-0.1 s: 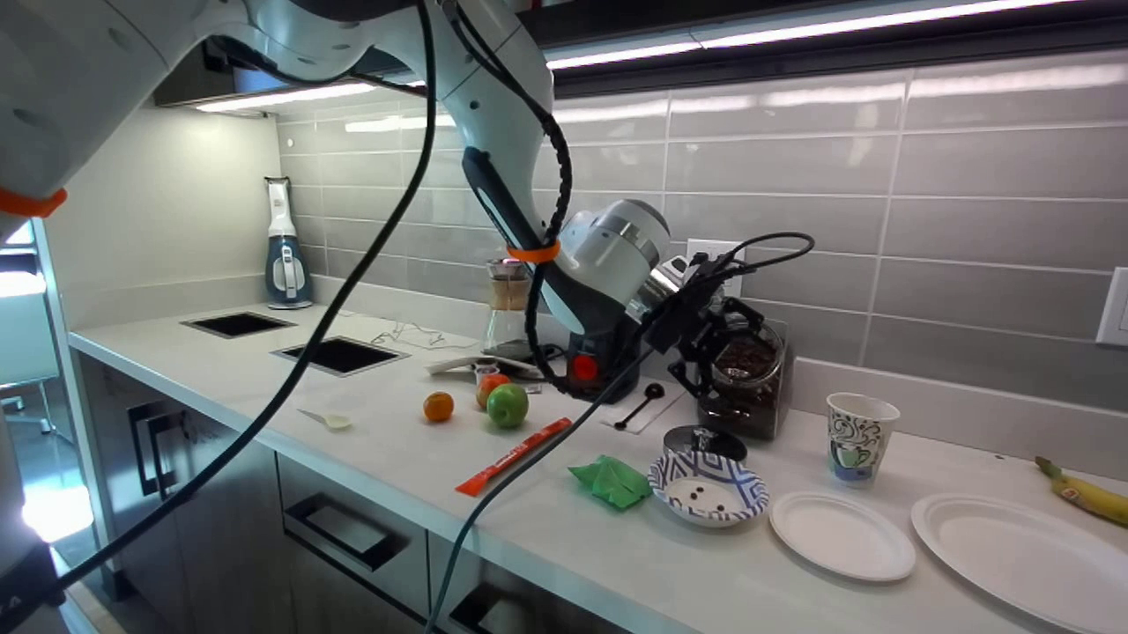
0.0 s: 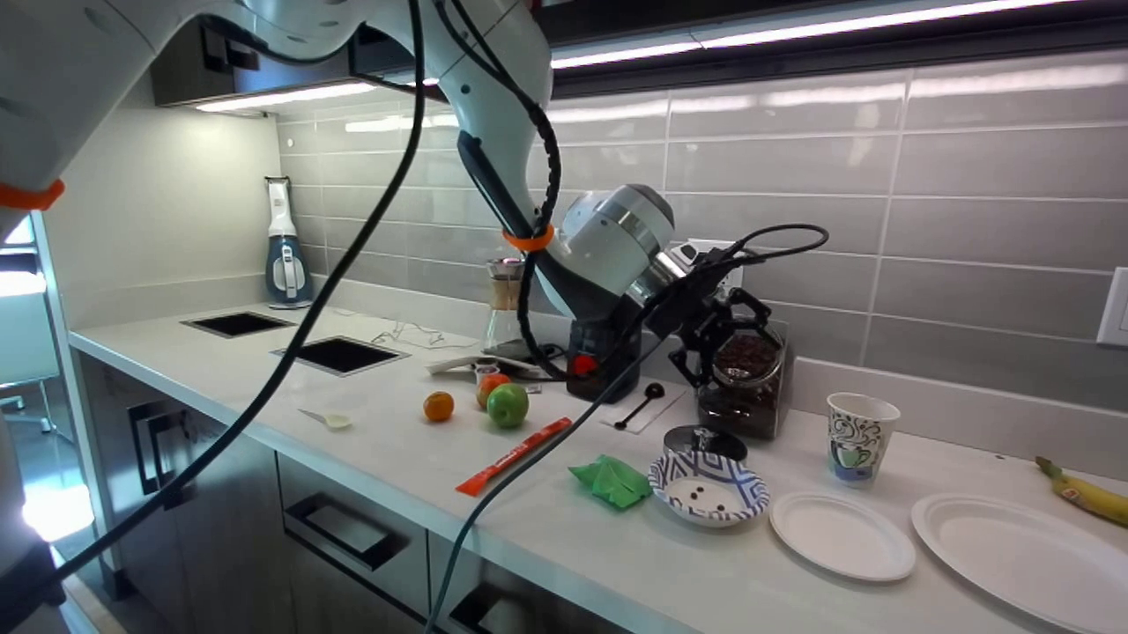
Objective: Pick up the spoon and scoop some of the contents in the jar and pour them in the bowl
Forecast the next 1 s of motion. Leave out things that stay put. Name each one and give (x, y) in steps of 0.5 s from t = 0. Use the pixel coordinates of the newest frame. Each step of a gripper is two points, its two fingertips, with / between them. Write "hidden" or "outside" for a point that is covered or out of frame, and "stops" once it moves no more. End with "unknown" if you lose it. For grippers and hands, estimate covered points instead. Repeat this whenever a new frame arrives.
gripper: (776, 348)/(735, 392) (779, 334)/(720, 363) (764, 314)/(699, 331)

